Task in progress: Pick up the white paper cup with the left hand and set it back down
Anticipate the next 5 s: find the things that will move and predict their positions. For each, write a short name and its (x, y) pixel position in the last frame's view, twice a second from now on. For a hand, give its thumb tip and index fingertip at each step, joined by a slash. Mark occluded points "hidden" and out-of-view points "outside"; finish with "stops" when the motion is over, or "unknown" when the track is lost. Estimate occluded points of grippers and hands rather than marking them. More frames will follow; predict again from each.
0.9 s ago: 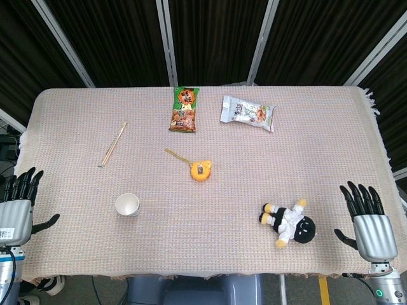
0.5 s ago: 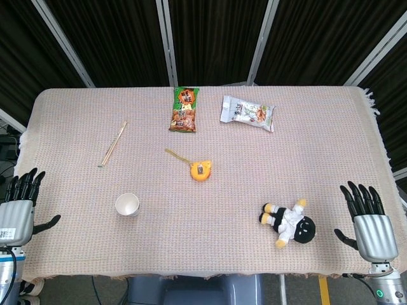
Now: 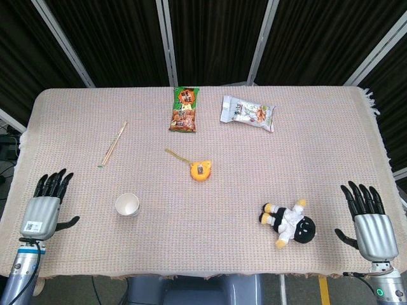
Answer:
white paper cup: (128, 205) (128, 205) (134, 201) (142, 198) (141, 196) (135, 198) (133, 198) (134, 199) (144, 198) (153, 196) (146, 200)
left robot hand: (78, 217)/(72, 173) (110, 217)/(114, 184) (129, 210)/(133, 190) (139, 204)/(139, 189) (136, 204)/(136, 183) (131, 206)/(134, 175) (134, 208)/(139, 180) (140, 209)/(144, 189) (149, 206)/(151, 189) (158, 205)/(158, 186) (145, 211)/(145, 184)
right robot hand: (336, 230)/(342, 186) (336, 230)/(342, 186) (347, 235)/(356, 191) (344, 235)/(353, 190) (343, 234)/(351, 189) stops

